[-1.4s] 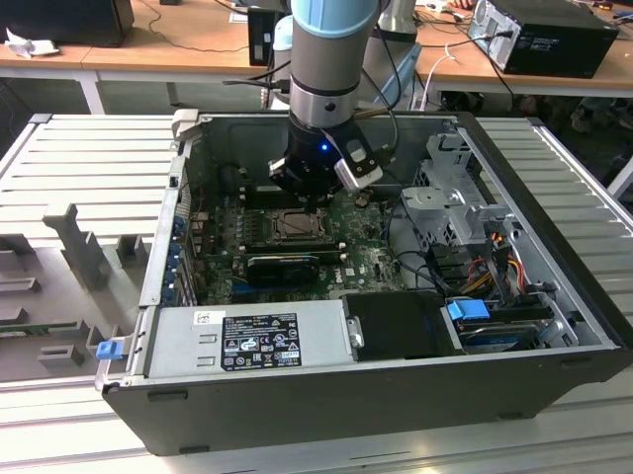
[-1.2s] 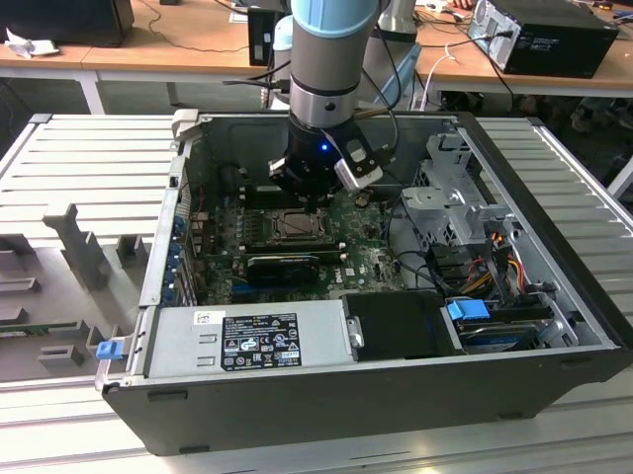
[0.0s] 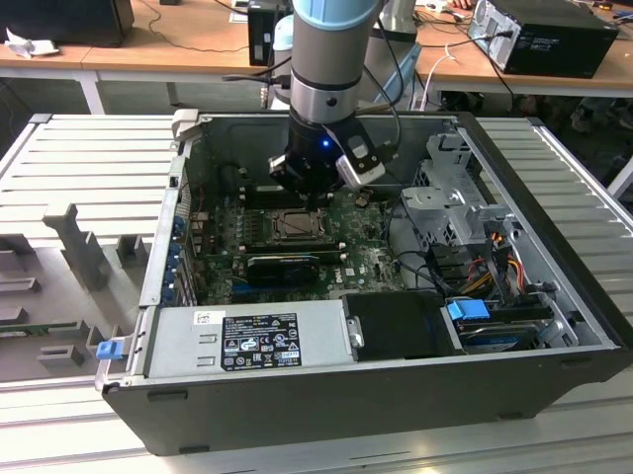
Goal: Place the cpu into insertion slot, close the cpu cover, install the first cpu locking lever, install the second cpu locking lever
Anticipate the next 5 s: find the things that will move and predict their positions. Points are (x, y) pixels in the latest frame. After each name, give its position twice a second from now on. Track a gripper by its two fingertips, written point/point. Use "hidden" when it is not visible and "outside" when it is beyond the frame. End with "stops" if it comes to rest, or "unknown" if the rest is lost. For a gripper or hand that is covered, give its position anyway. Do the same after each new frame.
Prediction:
gripper: (311, 209)/(310, 209) (311, 210)/(310, 210) (311, 211)/(311, 211) (311, 212)/(311, 213) (311, 214)/(311, 214) (312, 216)/(311, 216) (312, 219)/(312, 219) (312, 220)/(312, 220) (310, 224)/(309, 224) (305, 228)/(305, 228) (292, 230)/(291, 230)

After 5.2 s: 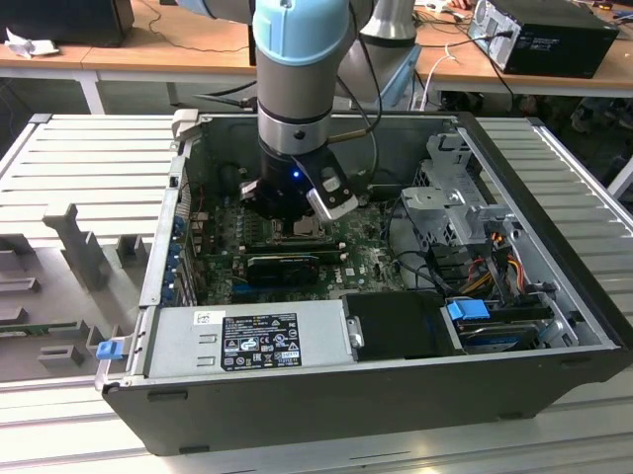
gripper: (287, 232)/(287, 232) (284, 234)/(284, 234) (282, 235)/(281, 235) (282, 237)/(281, 237) (279, 242)/(278, 242) (277, 242)/(276, 242) (274, 240)/(274, 240) (272, 241)/(271, 241) (272, 239)/(271, 239) (272, 238)/(271, 238) (271, 232)/(271, 232)

